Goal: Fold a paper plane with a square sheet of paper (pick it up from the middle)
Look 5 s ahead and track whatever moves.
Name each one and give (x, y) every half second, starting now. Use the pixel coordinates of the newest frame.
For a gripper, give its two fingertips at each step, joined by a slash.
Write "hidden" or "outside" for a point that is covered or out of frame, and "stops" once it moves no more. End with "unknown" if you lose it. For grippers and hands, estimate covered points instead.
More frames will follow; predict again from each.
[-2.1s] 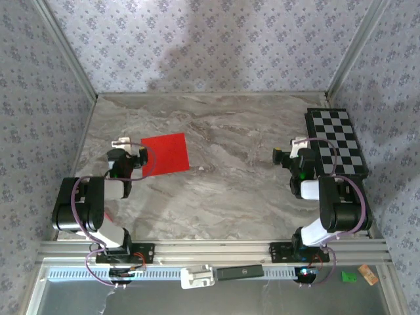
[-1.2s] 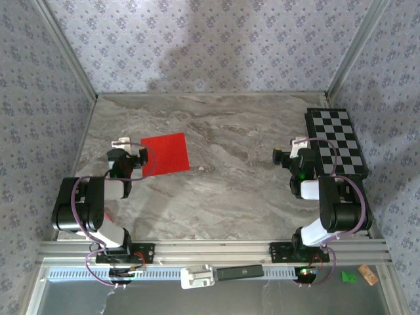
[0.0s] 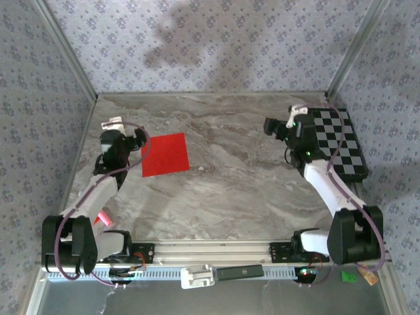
red square paper sheet: (165, 154) (165, 154) (165, 154) (180, 157) (209, 166) (222, 175) (222, 175) (216, 176) (207, 178) stops
robot's left gripper: (114, 134)/(137, 128) (113, 141)/(135, 130) (106, 147)/(127, 134) (110, 150)/(131, 138) (134, 145)/(154, 136) (181, 159)/(203, 154) (209, 170)/(229, 171) (205, 173)/(224, 179) (195, 174)/(215, 178) (199, 175)/(217, 179) (200, 176)/(215, 179)
robot's right gripper: (270, 120)/(293, 123) (197, 136)/(217, 136) (164, 151)/(181, 150) (172, 155)/(189, 154) (218, 168)/(236, 172) (232, 151)/(251, 160) (261, 154)/(280, 166) stops

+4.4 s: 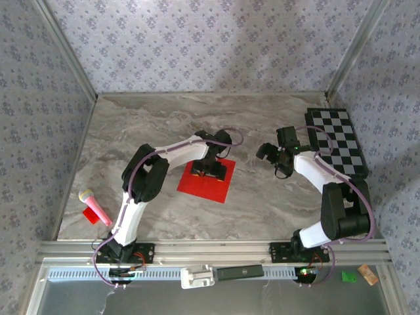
red square paper sheet: (207, 178) (208, 175) (209, 173) (210, 167) (210, 165) (208, 168) stops
robot's left gripper: (199, 175)/(218, 179) (200, 176)/(216, 179) (203, 175)/(210, 176) (209, 157)/(213, 155) (204, 166)/(207, 164) (201, 170)/(204, 169) (198, 170)/(204, 167) (194, 172)/(200, 170) stops
robot's right gripper: (262, 155)/(281, 167) (261, 155)/(280, 167) (261, 155)/(280, 167) (246, 147)/(261, 157) (227, 156)/(236, 160) (214, 162)/(217, 163) (212, 166)/(215, 167) (210, 164)/(214, 166) (221, 156)/(226, 158) (218, 160)/(223, 161) (212, 161)/(216, 163)

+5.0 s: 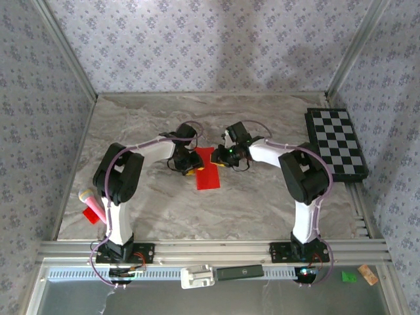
robot's left gripper: (193, 173)/(201, 170) (193, 174)/(201, 170) (193, 172)/(201, 168) (201, 159)/(205, 157) (206, 171)/(208, 170) (201, 173)/(203, 172) (193, 167)/(194, 166) (197, 167)/(198, 166) (199, 161)/(200, 161) (194, 159)/(195, 159) (196, 150)/(197, 149)
robot's right gripper: (212, 161)/(216, 163) (212, 166)/(215, 167) (213, 167)/(216, 168) (215, 168)/(216, 168) stops

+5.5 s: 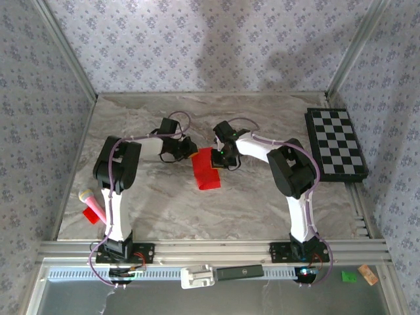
robot's left gripper: (196, 153)/(197, 152) (185, 144)/(186, 143) (201, 166)/(202, 166) (200, 178)/(201, 178) (199, 175)/(200, 175) (203, 184)/(204, 183) (193, 191)/(194, 191) (202, 182)/(202, 181) (195, 192)/(196, 192) (196, 161)/(197, 160) (200, 163)/(202, 162)
robot's right gripper: (217, 169)/(218, 169) (217, 169)/(218, 169) (217, 169)/(218, 169) (217, 169)/(218, 169) (217, 169)/(218, 170) (217, 170)/(218, 170) (217, 170)/(218, 170) (217, 170)/(218, 170) (217, 170)/(218, 170) (215, 161)/(217, 161) (221, 157)/(228, 160)

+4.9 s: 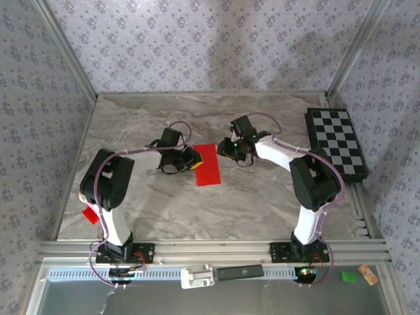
robot's right gripper: (219, 153)/(225, 155) (220, 166)/(228, 169) (216, 172)/(223, 175) (213, 175)/(218, 178) (214, 175)/(217, 177) (217, 176)/(217, 177) (218, 178)/(218, 178) (211, 173)/(211, 173) (205, 170)/(205, 170) stops

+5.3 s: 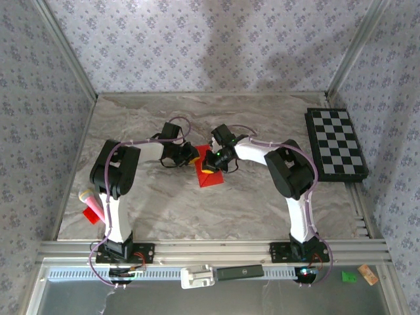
robot's left gripper: (197, 159)/(199, 158) (197, 159)/(199, 158) (197, 159)/(199, 158) (197, 159)/(199, 158) (197, 159)/(199, 158) (197, 159)/(199, 158) (197, 159)/(199, 157) (189, 148)/(192, 146) (199, 165)/(200, 164) (199, 167)/(199, 167) (197, 170)/(197, 170)

